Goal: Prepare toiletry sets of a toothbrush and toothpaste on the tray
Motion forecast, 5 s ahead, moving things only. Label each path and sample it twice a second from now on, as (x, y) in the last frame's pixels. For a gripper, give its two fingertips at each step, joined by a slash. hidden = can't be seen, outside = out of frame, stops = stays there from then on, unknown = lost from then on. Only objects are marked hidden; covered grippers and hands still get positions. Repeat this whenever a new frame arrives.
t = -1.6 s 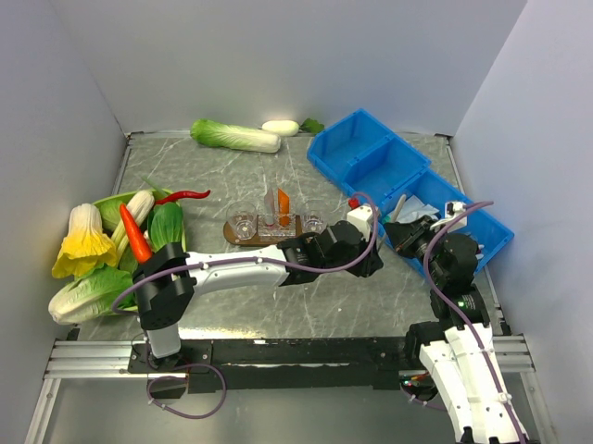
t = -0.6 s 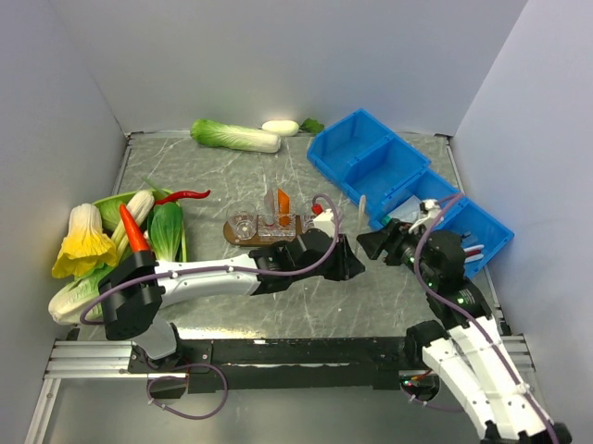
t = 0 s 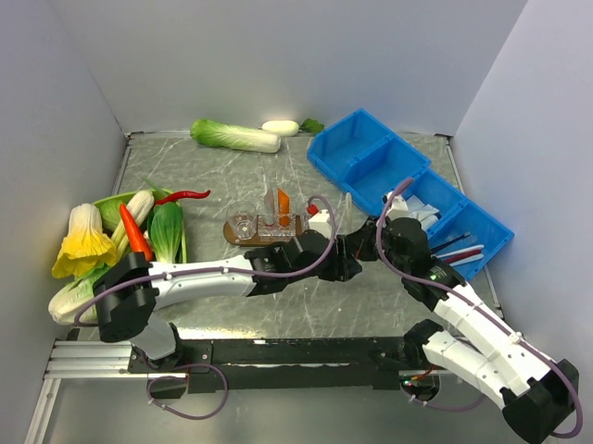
beige toothbrush: (347, 220) hidden hidden (313, 232) (312, 232) (307, 238) (308, 238) (313, 237) (318, 236) (311, 241) (302, 240)
robot's left gripper: (347, 265)/(361, 267) (316, 243)/(342, 250) (307, 218)/(330, 218) (323, 220)/(327, 219) (323, 219)/(324, 219) (301, 210)/(302, 209) (298, 208)/(299, 207) (297, 209)/(298, 208) (259, 187)/(283, 180) (206, 170)/(237, 168) (212, 179)/(242, 181)
robot's right gripper: (344, 238)/(344, 238) (356, 228)/(356, 228) (334, 246)/(335, 246) (320, 256)/(320, 256) (316, 257)/(334, 248) (321, 268)/(341, 258) (319, 271)/(328, 266) (320, 268)/(321, 267) (333, 265)/(336, 264) (333, 268)/(336, 266) (325, 260)/(329, 259)

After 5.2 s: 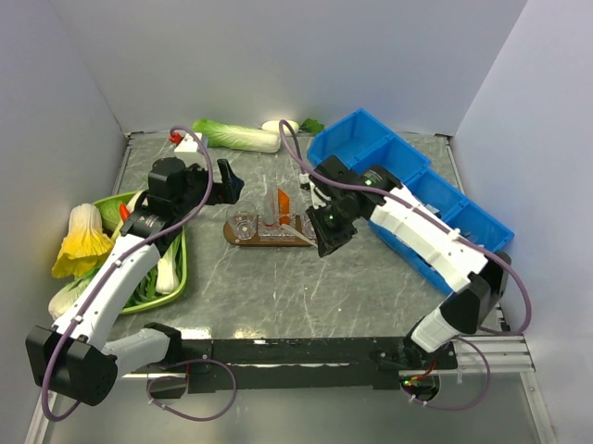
beige toothbrush: (301, 237) (300, 229) (300, 226) (299, 223) (299, 222) (300, 225) (300, 229) (298, 230) (296, 229) stops
robot's right gripper: (323, 254)/(326, 253) (321, 244)/(324, 242) (319, 240)/(322, 238) (318, 240)/(321, 238) (319, 239)/(323, 237) (320, 245)/(323, 243) (320, 247)/(323, 245) (317, 247)/(321, 246) (312, 243)/(315, 241) (308, 239)/(311, 238) (306, 239)/(309, 238)

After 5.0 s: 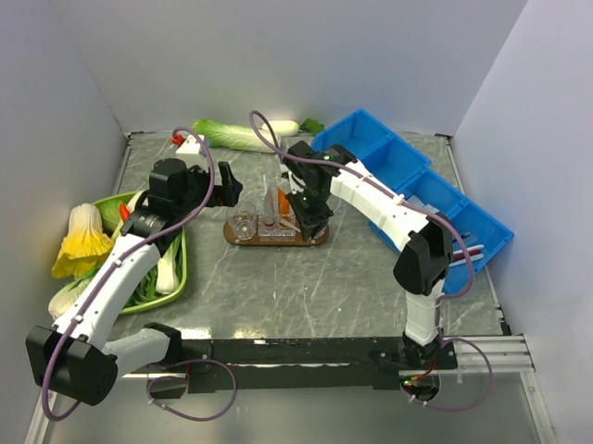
robot's right gripper: (306, 239)/(309, 238) (303, 235)/(306, 234) (300, 234)/(304, 233) (295, 236)/(307, 231) (290, 225)/(312, 218) (388, 223)/(412, 231) (431, 240)/(448, 254) (438, 244)/(451, 255) (438, 247)/(447, 256) (442, 248)/(445, 251) (443, 250)/(444, 252)

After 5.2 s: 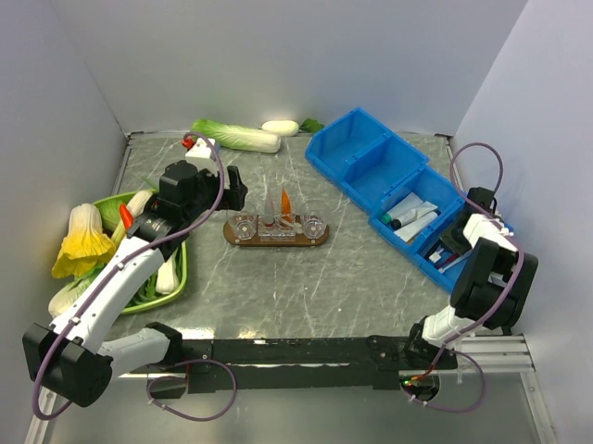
white toothbrush: (454, 244) (458, 234) (461, 213) (420, 205) (376, 209) (361, 210) (360, 211) (360, 213) (331, 213) (283, 216) (259, 221)
robot's left gripper: (213, 184)/(246, 188) (214, 184)/(246, 188) (218, 183)/(249, 189) (240, 186)/(269, 197) (319, 238)/(345, 255) (335, 242)/(357, 252) (341, 245)/(353, 250) (347, 248)/(352, 250) (330, 247)/(334, 249) (254, 251)/(259, 253) (241, 249)/(246, 252)
robot's right gripper: (445, 247)/(446, 248) (451, 242)/(451, 242) (459, 219)/(460, 220) (411, 211)/(412, 212) (362, 224)/(363, 225) (352, 225)/(352, 225) (351, 226)/(351, 226) (352, 227)/(352, 228) (358, 222)/(379, 230) (393, 213)/(424, 220) (382, 214)/(411, 219)

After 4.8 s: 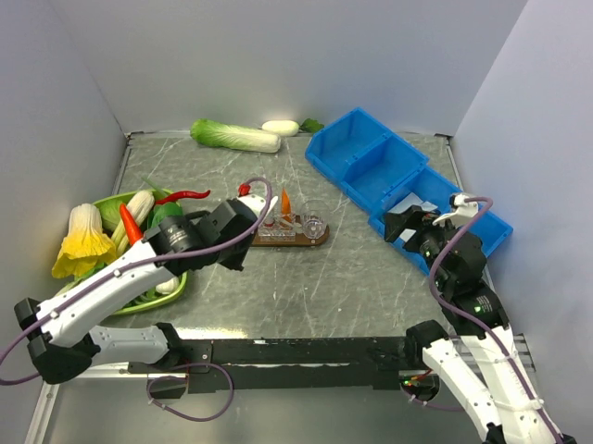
white toothbrush: (258, 225) (259, 214) (257, 217) (254, 222) hidden hidden (259, 239) (256, 237) (260, 236) stops
robot's left gripper: (239, 253)/(243, 256) (239, 245)/(244, 247) (233, 245)/(238, 247) (237, 262)/(242, 264) (242, 269)/(247, 271) (243, 257)/(248, 259) (241, 264)/(246, 266) (240, 262)/(245, 263) (244, 262)/(249, 263) (248, 259)/(253, 260) (250, 258)/(255, 259)
robot's right gripper: (385, 213)/(415, 219) (382, 213)/(412, 218) (394, 193)/(423, 204) (393, 191)/(423, 200) (392, 192)/(421, 200) (405, 190)/(436, 203) (405, 198)/(437, 211) stops

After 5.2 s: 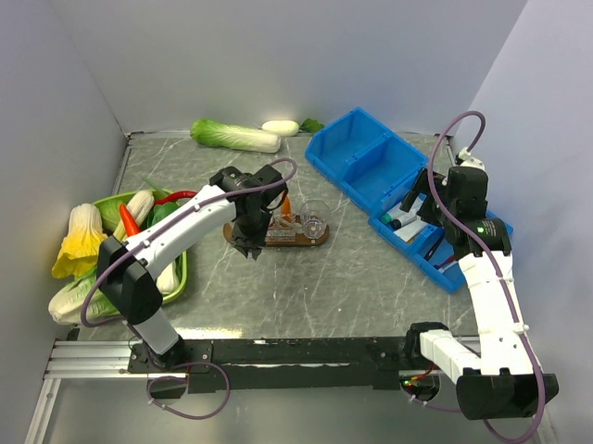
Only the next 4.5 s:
robot's left gripper: (250, 256)/(255, 258) (251, 255)/(256, 256) (253, 251)/(258, 252) (254, 249)/(259, 250) (253, 246)/(261, 247) (244, 240)/(264, 244) (226, 220)/(259, 225) (209, 195)/(246, 188) (187, 206)/(221, 195) (173, 205)/(207, 195)
robot's right gripper: (405, 199)/(437, 213) (403, 200)/(434, 212) (404, 200)/(435, 213) (405, 199)/(436, 213) (405, 199)/(436, 213) (404, 199)/(434, 212) (404, 199)/(435, 212) (412, 198)/(446, 207) (401, 212)/(434, 216) (402, 222)/(436, 223)

